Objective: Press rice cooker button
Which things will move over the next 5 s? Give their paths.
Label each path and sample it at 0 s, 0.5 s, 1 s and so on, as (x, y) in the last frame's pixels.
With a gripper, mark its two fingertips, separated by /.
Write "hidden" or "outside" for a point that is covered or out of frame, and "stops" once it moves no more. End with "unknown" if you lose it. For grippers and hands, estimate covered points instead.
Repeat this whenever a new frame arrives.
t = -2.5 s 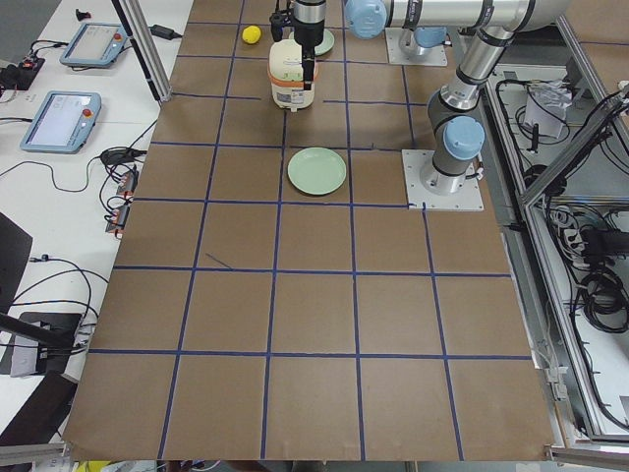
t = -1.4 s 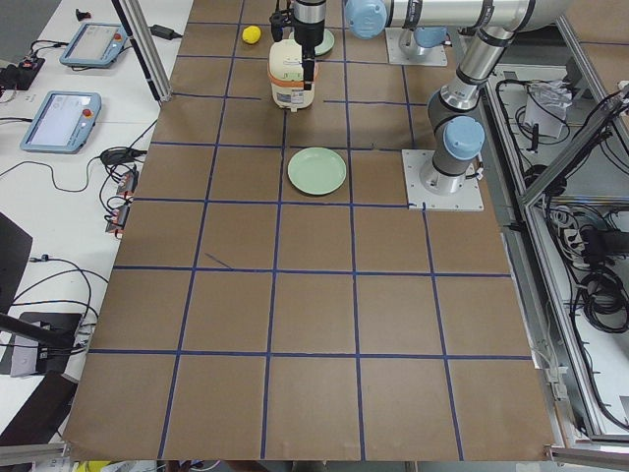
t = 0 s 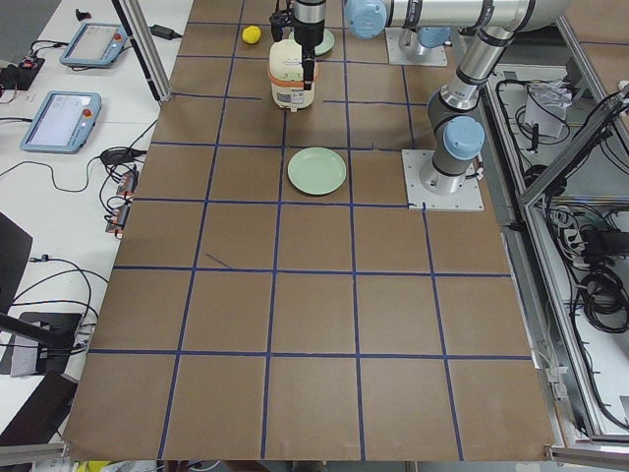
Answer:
left gripper: (295, 34)/(298, 34) (294, 38)/(297, 38) (293, 41)/(296, 41) (293, 43)/(296, 43) (293, 44)/(296, 44) (293, 45)/(296, 45) (293, 46)/(296, 46) stops

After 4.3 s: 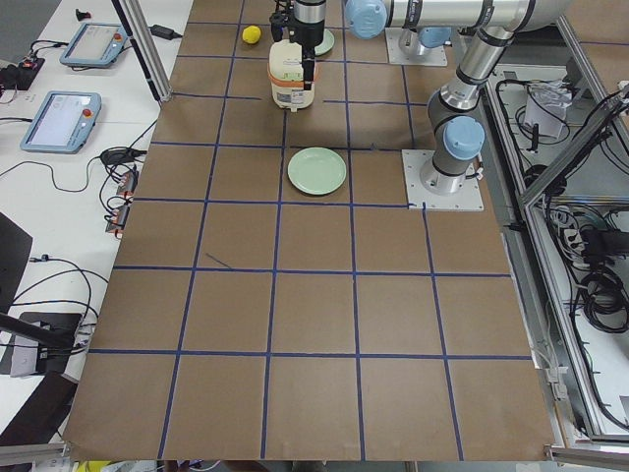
left gripper: (293, 49)/(296, 49) (293, 50)/(296, 50) (293, 51)/(296, 51) (293, 48)/(296, 48) (293, 44)/(296, 44) (294, 39)/(297, 39) (295, 35)/(298, 35) stops

